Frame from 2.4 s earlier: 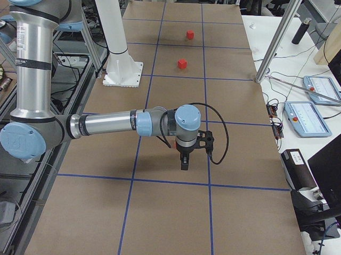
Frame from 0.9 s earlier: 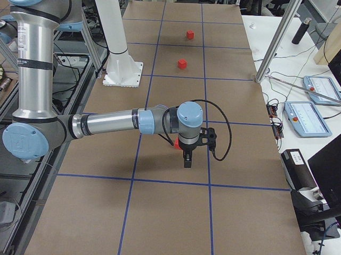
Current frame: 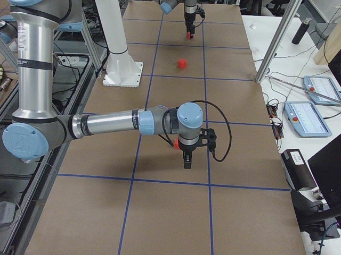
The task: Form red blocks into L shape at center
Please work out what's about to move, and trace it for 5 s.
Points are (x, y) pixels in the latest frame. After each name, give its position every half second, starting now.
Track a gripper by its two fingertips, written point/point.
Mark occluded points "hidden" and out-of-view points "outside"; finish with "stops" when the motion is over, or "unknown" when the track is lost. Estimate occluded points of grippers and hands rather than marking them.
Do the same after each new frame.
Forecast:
red cube: (182, 64) (182, 64) (182, 64) (182, 64) (182, 64) (182, 64) (182, 64) (184, 64) (186, 64) (188, 64) (189, 67)
robot's left gripper: (187, 33)/(190, 39) (183, 49)/(186, 56) (182, 54)/(186, 60) (179, 57)/(183, 64) (179, 58)/(182, 65) (179, 59)/(182, 66) (179, 60)/(182, 65) (181, 59)/(183, 63) (186, 56)/(186, 60) (188, 60)/(187, 65) (188, 66)/(187, 71)

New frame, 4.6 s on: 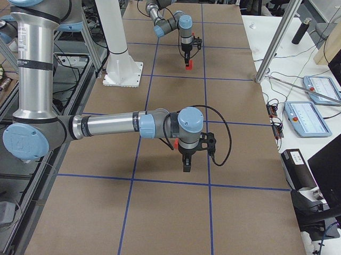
red cube: (189, 64) (189, 68) (190, 71) (190, 72) stops
robot's left gripper: (188, 62)/(187, 66) (188, 66)/(188, 71) (189, 68)/(188, 73) (190, 70)/(189, 75) (190, 71)/(189, 75) (189, 68)/(190, 76) (197, 59)/(199, 66) (211, 40)/(214, 46) (217, 25)/(221, 31) (218, 22)/(222, 28) (218, 22)/(221, 28)
robot's right gripper: (186, 150)/(186, 168) (186, 149)/(186, 168) (186, 149)/(186, 168) (186, 150)/(186, 168) (186, 150)/(186, 168) (186, 150)/(186, 168) (191, 146)/(191, 164) (195, 139)/(195, 155) (198, 128)/(196, 142) (192, 130)/(192, 143) (187, 133)/(186, 146)

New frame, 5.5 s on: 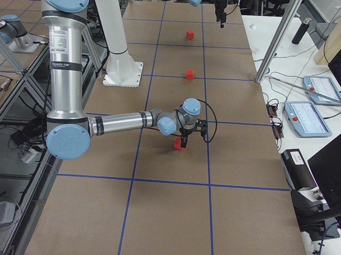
red cube: (180, 143) (179, 143) (179, 143) (180, 142) (181, 137) (184, 130) (192, 113) (199, 96) (201, 82) (197, 72) (190, 66)
robot's right gripper: (184, 133)/(182, 146) (182, 135)/(180, 148) (180, 137)/(179, 151) (182, 136)/(180, 147) (182, 137)/(180, 145) (185, 128)/(184, 135) (196, 111)/(195, 119) (203, 91)/(202, 98) (206, 81)/(207, 86) (203, 71)/(204, 76) (188, 64)/(188, 68)

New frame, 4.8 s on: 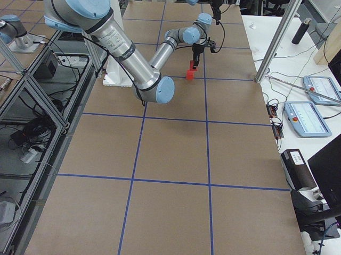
red cube: (193, 65) (183, 66) (174, 68) (176, 69) (178, 70) (181, 71) stops
robot's right gripper: (193, 64)/(193, 69) (178, 65)/(178, 69) (174, 67)/(174, 71) (175, 67)/(176, 71) (178, 70)/(178, 74) (180, 70)/(180, 75) (183, 70)/(183, 74) stops

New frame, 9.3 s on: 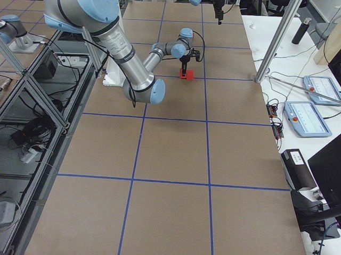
robot's left gripper: (216, 18)/(219, 24) (216, 18)/(219, 24) (216, 18)/(219, 24) (216, 18)/(219, 24) (216, 18)/(219, 24) (216, 18)/(219, 24) (211, 18)/(213, 23) (201, 17)/(202, 22) (193, 19)/(195, 25) (189, 26)/(192, 32) (189, 28)/(191, 34)
robot's right gripper: (183, 72)/(183, 76) (184, 72)/(184, 76) (184, 72)/(184, 76) (184, 70)/(184, 76) (185, 69)/(185, 76) (189, 65)/(189, 73) (196, 59)/(195, 68) (205, 66)/(206, 75) (209, 74)/(211, 84) stops

